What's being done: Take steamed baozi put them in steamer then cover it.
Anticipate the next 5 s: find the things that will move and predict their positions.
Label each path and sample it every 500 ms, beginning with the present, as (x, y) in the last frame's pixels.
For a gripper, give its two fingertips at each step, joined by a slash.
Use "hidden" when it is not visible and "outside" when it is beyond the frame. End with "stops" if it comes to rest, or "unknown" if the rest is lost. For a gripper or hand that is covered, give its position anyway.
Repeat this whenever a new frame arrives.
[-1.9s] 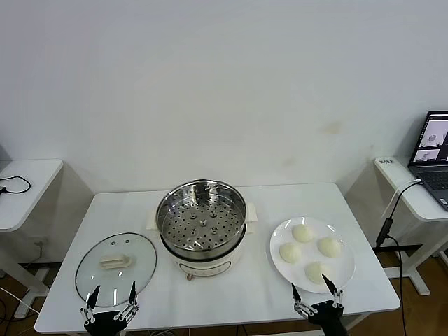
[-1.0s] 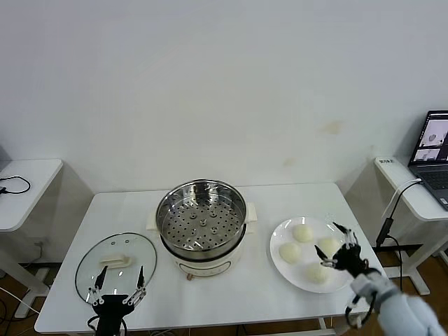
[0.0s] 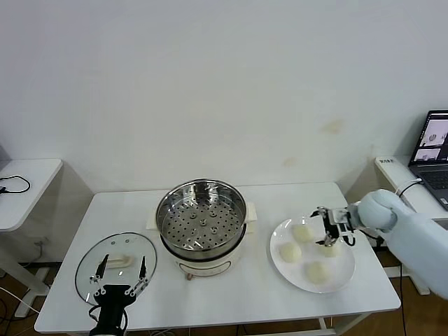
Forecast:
white baozi: (303, 233) (303, 233) (303, 228) (302, 216) (302, 203) (268, 202) (234, 200) (201, 199) stops
robot's left gripper: (107, 256)/(142, 258) (103, 255)/(139, 257) (102, 254)/(138, 256) (103, 254)/(139, 255) (106, 253)/(141, 255) (101, 253)/(137, 254) (95, 256)/(131, 257) (91, 259)/(128, 259) (90, 257)/(127, 256) (91, 256)/(129, 256) (96, 252)/(133, 253)
robot's right gripper: (311, 221)/(315, 245) (305, 222)/(312, 245) (305, 226)/(310, 243) (306, 222)/(311, 237) (297, 186)/(302, 202) (246, 162)/(252, 178) (207, 180)/(219, 194) (196, 194)/(211, 203) (194, 195)/(210, 202) (195, 183)/(217, 196) (234, 174)/(249, 196)

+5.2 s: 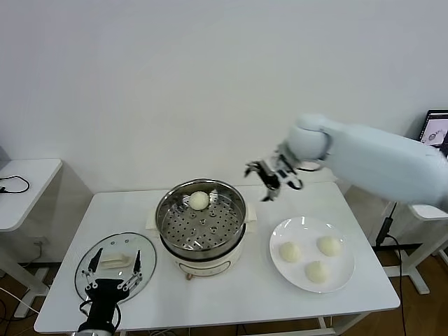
white baozi: (290, 252) (290, 252) (290, 252) (290, 252) (289, 249) (288, 231) (270, 210) (228, 208) (186, 207) (183, 211) (181, 216)
robot's left gripper: (101, 250)/(137, 252) (102, 252)/(138, 254) (100, 254)/(137, 256) (98, 254)/(135, 256) (98, 253)/(135, 255) (100, 251)/(137, 254) (100, 248)/(137, 250) (91, 247)/(129, 248) (89, 244)/(127, 245) (90, 243)/(128, 244) (92, 241)/(130, 242)
robot's right gripper: (261, 184)/(274, 208) (299, 220)/(310, 246) (300, 236)/(308, 262) (290, 242)/(297, 265) (287, 242)/(292, 259) (291, 222)/(297, 240) (267, 180)/(272, 199) (212, 181)/(216, 199) (185, 201)/(188, 219) (180, 207)/(183, 229) (191, 188)/(197, 212)

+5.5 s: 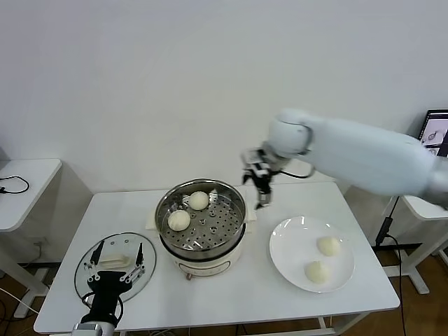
white baozi: (318, 272) (318, 272) (318, 272) (318, 271) (318, 268) (317, 258) (311, 222) (271, 192) (221, 206) (202, 230) (202, 238)
robot's left gripper: (102, 243)/(139, 245) (108, 247)/(143, 250) (106, 249)/(142, 252) (104, 248)/(141, 251) (104, 248)/(140, 250) (104, 247)/(140, 249) (105, 244)/(141, 247) (98, 247)/(135, 248) (89, 248)/(127, 248) (86, 246)/(124, 246) (85, 246)/(124, 246)
robot's right gripper: (256, 188)/(266, 213) (307, 228)/(317, 255) (323, 253)/(334, 280) (320, 258)/(331, 285) (317, 263)/(323, 281) (319, 253)/(326, 271) (314, 212)/(320, 230) (265, 180)/(272, 198) (209, 199)/(222, 214) (195, 226)/(212, 237) (193, 231)/(215, 240)

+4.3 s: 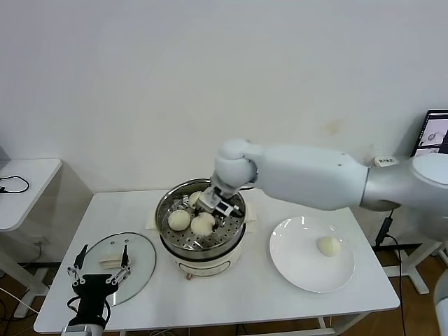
white baozi: (203, 224) (202, 239) stops
white baozi: (329, 246) (329, 246) (329, 246) (329, 246) (329, 246) (329, 246) (329, 246) (327, 244) (326, 235) (306, 207) (256, 190)
robot's left gripper: (86, 247)/(124, 247) (85, 247)/(123, 247) (87, 244)/(125, 245) (94, 241)/(132, 242) (105, 241)/(141, 244) (107, 243)/(143, 247) (103, 244)/(139, 247) (101, 245)/(138, 248) (102, 245)/(138, 248) (104, 244)/(140, 247) (100, 243)/(137, 246)
robot's right gripper: (197, 219)/(213, 231) (195, 233)/(213, 242) (192, 220)/(218, 232) (238, 189)/(257, 210) (304, 210)/(315, 235) (337, 234)/(345, 259) (333, 234)/(338, 257) (326, 236)/(330, 255) (327, 232)/(330, 249) (311, 199)/(313, 218) (254, 176)/(257, 195)

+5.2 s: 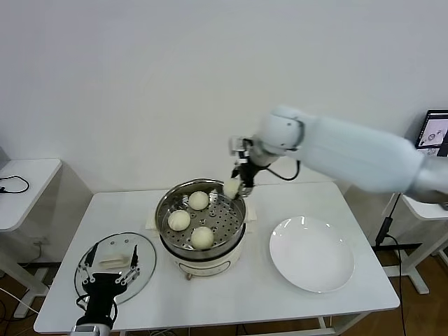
white baozi: (232, 188) (217, 206) (217, 214) stops
robot's left gripper: (97, 244)/(134, 247) (93, 245)/(130, 247) (93, 244)/(130, 246) (94, 243)/(132, 245) (97, 244)/(134, 246) (103, 248)/(139, 250) (100, 244)/(132, 254) (100, 250)/(113, 268) (104, 245)/(110, 263) (108, 237)/(113, 255) (109, 243)/(112, 251)
robot's right gripper: (234, 180)/(236, 199) (219, 200)/(219, 218) (219, 204)/(219, 223) (221, 191)/(222, 215) (229, 172)/(221, 198) (268, 156)/(246, 173) (331, 192)/(303, 198) (362, 231)/(333, 232) (367, 246)/(337, 245) (364, 252)/(335, 251) (362, 253)/(333, 252)

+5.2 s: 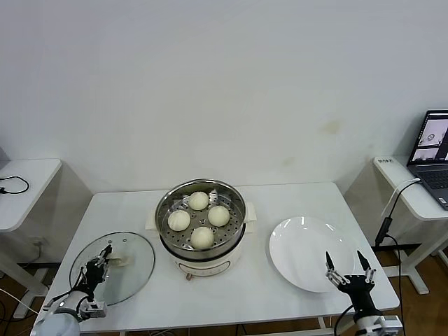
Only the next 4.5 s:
glass lid with cream handle: (112, 269) (93, 251) (83, 233) (110, 214) (155, 208) (188, 208) (198, 211) (201, 214) stops
robot's left gripper: (110, 245)/(111, 249) (101, 239)/(102, 241) (71, 207)/(73, 209) (99, 185)/(100, 187) (148, 181)/(149, 183) (184, 180)/(184, 182) (196, 182)/(196, 184) (197, 188)/(197, 190) (199, 186)/(200, 191) (193, 183)/(197, 200)
robot's right gripper: (361, 254)/(331, 253) (357, 254)/(327, 254) (353, 256)/(323, 257) (346, 256)/(317, 258) (336, 258)/(307, 261) (329, 260)/(301, 264) (326, 261)/(298, 265) (324, 263)/(296, 267) stops

